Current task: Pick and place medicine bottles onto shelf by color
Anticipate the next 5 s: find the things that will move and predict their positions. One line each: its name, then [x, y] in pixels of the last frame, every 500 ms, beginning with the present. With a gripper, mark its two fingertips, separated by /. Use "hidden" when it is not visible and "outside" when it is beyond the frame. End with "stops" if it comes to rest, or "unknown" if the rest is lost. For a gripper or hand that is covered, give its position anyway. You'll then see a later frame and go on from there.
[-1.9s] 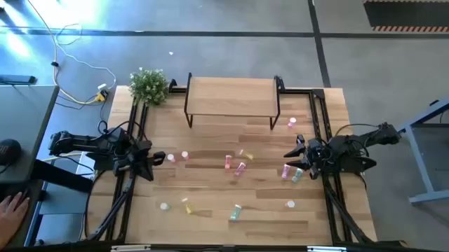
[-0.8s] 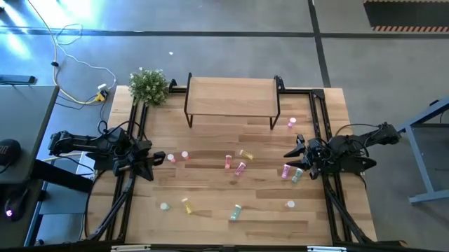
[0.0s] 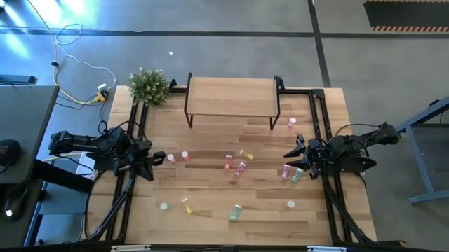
robot's right gripper: [286, 163]/[284, 157] [286, 163]/[284, 157] [285, 158]/[283, 152] [287, 133]/[287, 130] [302, 112]/[303, 111] [324, 93]/[327, 92] [326, 87]/[330, 85] [303, 89]/[309, 84] [307, 82]/[314, 80] [312, 98]/[319, 98] [301, 111]/[307, 112]

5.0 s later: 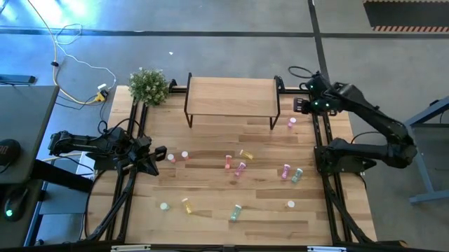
purple bottle with white cap: [291, 122] [291, 122] [291, 122] [291, 123] [292, 123] [293, 123] [293, 119] [289, 99] [284, 79] [275, 67] [267, 60]
robot's left gripper: [158, 175]/[158, 175] [158, 175]/[158, 175] [158, 175]/[158, 175] [158, 175]/[158, 175] [158, 175]/[158, 175] [158, 175]/[158, 175] [158, 175]/[158, 175] [166, 165]/[166, 165] [174, 146]/[174, 146] [174, 138]/[174, 138] [175, 139]/[175, 139]
robot's right gripper: [301, 111]/[307, 112] [296, 114]/[301, 115] [293, 114]/[300, 116] [292, 118]/[299, 120] [290, 120]/[297, 122] [291, 122]/[296, 123] [293, 122]/[298, 123] [295, 105]/[299, 105] [289, 79]/[293, 80] [276, 70]/[280, 70] [270, 59]/[274, 58]

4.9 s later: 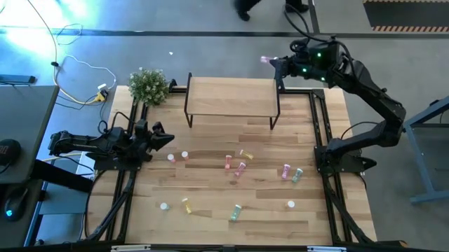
purple bottle with white cap: [268, 60] [265, 57] [264, 83] [260, 103] [251, 114] [245, 128] [240, 142] [236, 148] stops
robot's left gripper: [175, 138]/[175, 138] [176, 139]/[176, 139] [177, 140]/[177, 140] [176, 129]/[176, 132] [171, 122]/[170, 127] [200, 132]/[198, 142] [224, 142]/[223, 152] [232, 148]/[231, 156] [234, 151]/[233, 158] stops
robot's right gripper: [271, 61]/[275, 60] [266, 60]/[270, 59] [267, 92]/[271, 90] [261, 104]/[265, 102] [250, 115]/[253, 112] [247, 129]/[250, 126] [244, 143]/[244, 139] [240, 149]/[239, 144] [237, 151]/[236, 147] stops

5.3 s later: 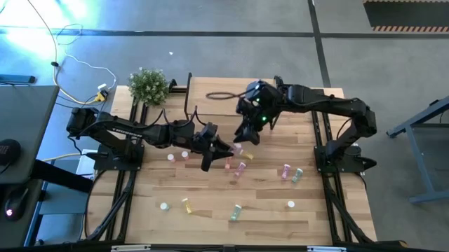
purple bottle with white cap: [235, 149] [236, 131] [232, 111] [231, 108] [231, 107] [231, 106] [231, 106] [236, 98] [248, 83] [247, 85] [247, 87]
robot's left gripper: [234, 151]/[234, 154] [237, 132]/[237, 135] [234, 114]/[235, 117] [234, 110]/[234, 114] [234, 110]/[234, 113] [234, 110]/[235, 113] [233, 109]/[235, 115] [231, 104]/[235, 113] [224, 98]/[226, 108] [212, 97]/[214, 107] [211, 99]/[213, 109]
robot's right gripper: [235, 140]/[236, 134] [237, 114]/[239, 107] [234, 105]/[237, 98] [228, 107]/[232, 99] [229, 105]/[233, 99] [230, 104]/[232, 101] [230, 103]/[232, 99] [233, 96]/[236, 92] [252, 73]/[256, 69] [251, 77]/[255, 74] [246, 85]/[249, 82]

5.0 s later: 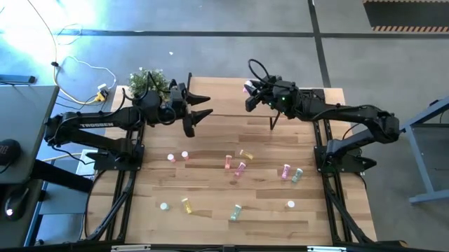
robot's left gripper: [211, 99]/[213, 109] [209, 93]/[212, 103] [207, 91]/[212, 100] [207, 91]/[212, 100] [207, 91]/[212, 100] [208, 93]/[212, 103] [208, 94]/[212, 104] [197, 113]/[199, 123] [182, 133]/[183, 142] [181, 144]/[183, 153] [184, 150]/[185, 158]
robot's right gripper: [246, 85]/[249, 82] [244, 80]/[248, 77] [240, 82]/[243, 79] [241, 84]/[244, 80] [240, 85]/[245, 80] [240, 84]/[245, 80] [240, 81]/[245, 76] [237, 75]/[243, 70] [241, 68]/[247, 63] stops

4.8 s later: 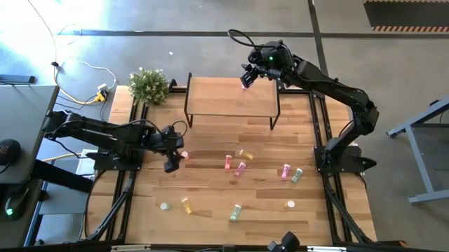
pink bottle with white cap: [185, 155] [185, 155] hidden hidden hidden [199, 118] [196, 91] hidden hidden hidden hidden
robot's left gripper: [183, 149]/[185, 158] [187, 150]/[188, 159] [186, 152]/[188, 159] [187, 155]/[187, 159] [195, 151]/[196, 155] [203, 112]/[204, 117] [198, 76]/[200, 80] [199, 81]/[202, 84] stops

